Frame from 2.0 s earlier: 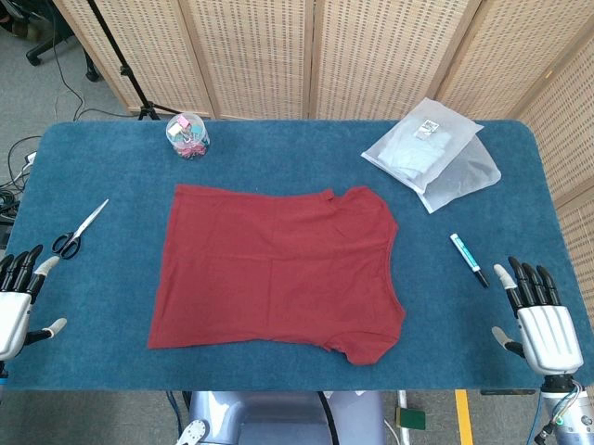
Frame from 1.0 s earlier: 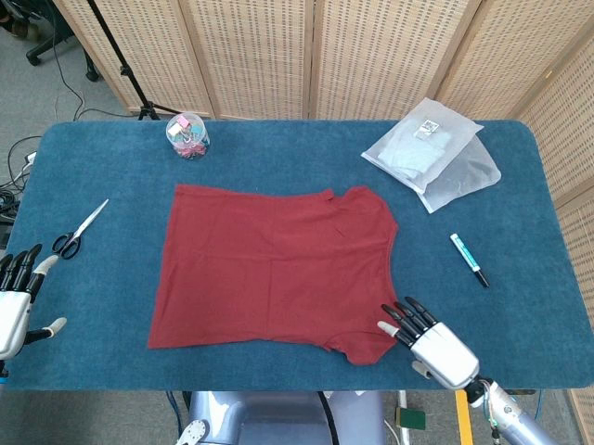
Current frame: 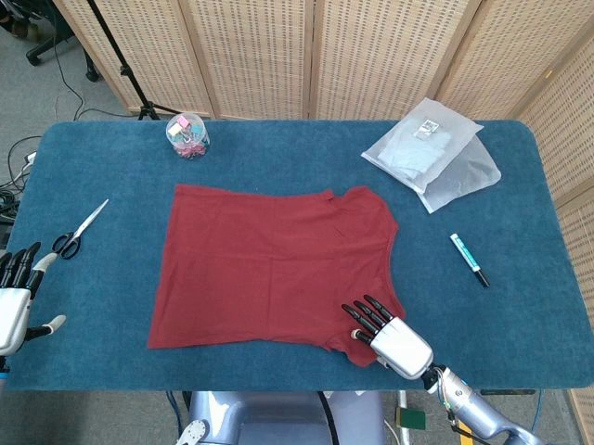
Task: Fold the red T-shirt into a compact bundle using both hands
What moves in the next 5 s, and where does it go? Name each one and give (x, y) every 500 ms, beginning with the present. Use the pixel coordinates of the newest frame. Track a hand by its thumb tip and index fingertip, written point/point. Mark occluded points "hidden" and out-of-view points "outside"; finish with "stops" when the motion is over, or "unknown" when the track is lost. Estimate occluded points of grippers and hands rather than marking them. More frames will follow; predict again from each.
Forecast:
left robot hand: (64, 317)/(56, 254) (74, 321)/(69, 259) (100, 332)/(103, 276) (135, 349)/(146, 309) (153, 354)/(163, 323) (156, 351)/(167, 320) (159, 346)/(170, 315) (161, 340)/(171, 314) (161, 336)/(167, 325) (160, 336)/(163, 329) (159, 344)/(162, 337)
right robot hand: (375, 358)/(354, 337) (373, 356)/(358, 342) (375, 353)/(363, 345) (377, 350)/(365, 343) (379, 346)/(367, 340) (380, 345)/(367, 338) (381, 344)/(368, 337) (381, 342)/(369, 336) (381, 341)/(369, 336) (381, 341)/(369, 336) (376, 352)/(366, 350)

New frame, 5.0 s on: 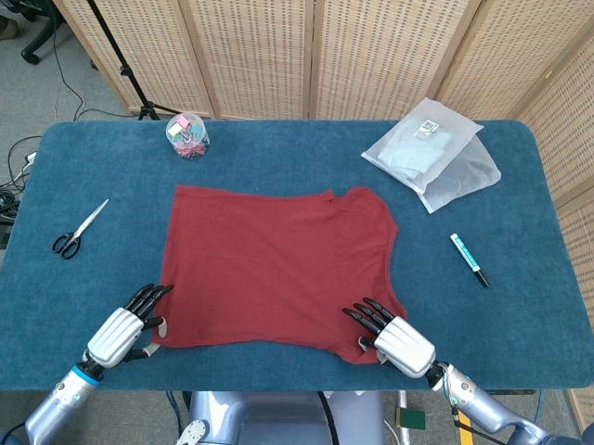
red T-shirt: (280, 270) (281, 298) (281, 329) (281, 341) (282, 320) (284, 302) (286, 294) (290, 289) stops
left robot hand: (159, 344)/(162, 337) (146, 372)/(151, 362) (131, 406)/(138, 396) (128, 415)/(134, 407) (146, 354)/(148, 347) (166, 296)/(167, 289) (182, 275)/(184, 267) (182, 268)/(184, 259) (181, 254)/(190, 236) (177, 251)/(182, 217) (171, 256)/(177, 227)
right robot hand: (376, 352)/(366, 350) (376, 384)/(366, 384) (385, 420)/(374, 421) (392, 429)/(381, 429) (390, 361)/(377, 362) (389, 297)/(376, 300) (393, 267)/(380, 270) (401, 256)/(389, 256) (401, 276)/(388, 231) (418, 291)/(409, 229) (443, 300)/(438, 237)

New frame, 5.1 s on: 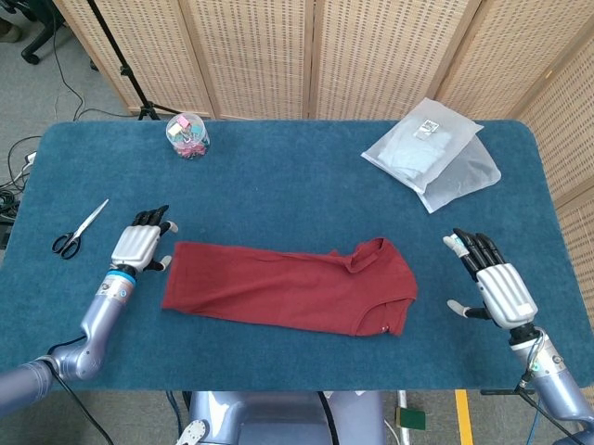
red T-shirt: (294, 286) (294, 286) (294, 286) (291, 285) (267, 275) (218, 260) (210, 258) (225, 259) (239, 260) (248, 261) (251, 261)
left robot hand: (170, 258)/(176, 231) (180, 260)/(186, 239) (184, 261)/(187, 248) (178, 253)/(180, 241) (153, 237)/(155, 225) (106, 221)/(108, 208) (110, 218)/(112, 205) (153, 223)/(157, 211) (206, 224)/(210, 213) (242, 233)/(247, 222) (261, 237)/(267, 227)

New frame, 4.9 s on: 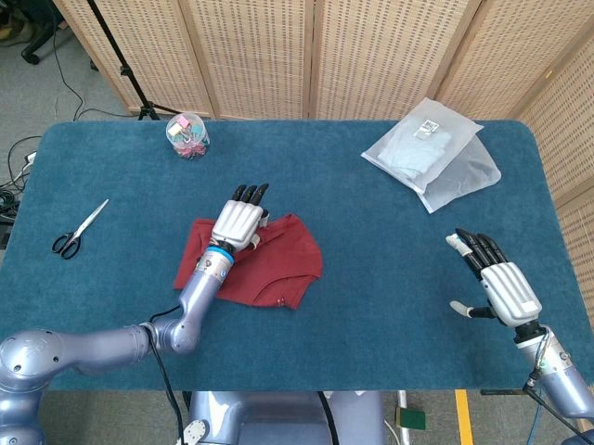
left robot hand: (258, 236)/(264, 226) (273, 239)/(279, 229) (270, 249)/(289, 196) (243, 241)/(263, 187) (199, 242)/(216, 215) (208, 247)/(225, 228) (216, 246)/(229, 234) (219, 248)/(226, 241) (226, 254)/(234, 245) (247, 278)/(258, 276) (271, 300)/(281, 299)

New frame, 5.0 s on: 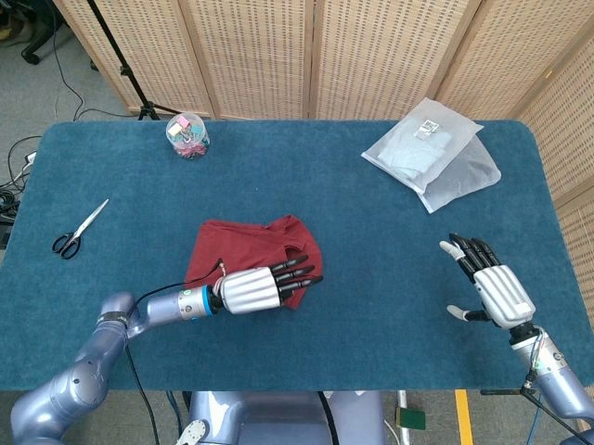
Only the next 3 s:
left robot hand: (271, 300)/(281, 299) (276, 312)/(286, 313) (286, 283)/(323, 265) (271, 263)/(307, 235) (282, 274)/(316, 249) (281, 272)/(315, 242) (207, 258)/(217, 208)
right robot hand: (447, 308)/(440, 243) (447, 309)/(439, 244) (447, 309)/(440, 244) (447, 309)/(439, 244) (448, 308)/(440, 244) (449, 309)/(441, 245) (456, 303)/(452, 237)

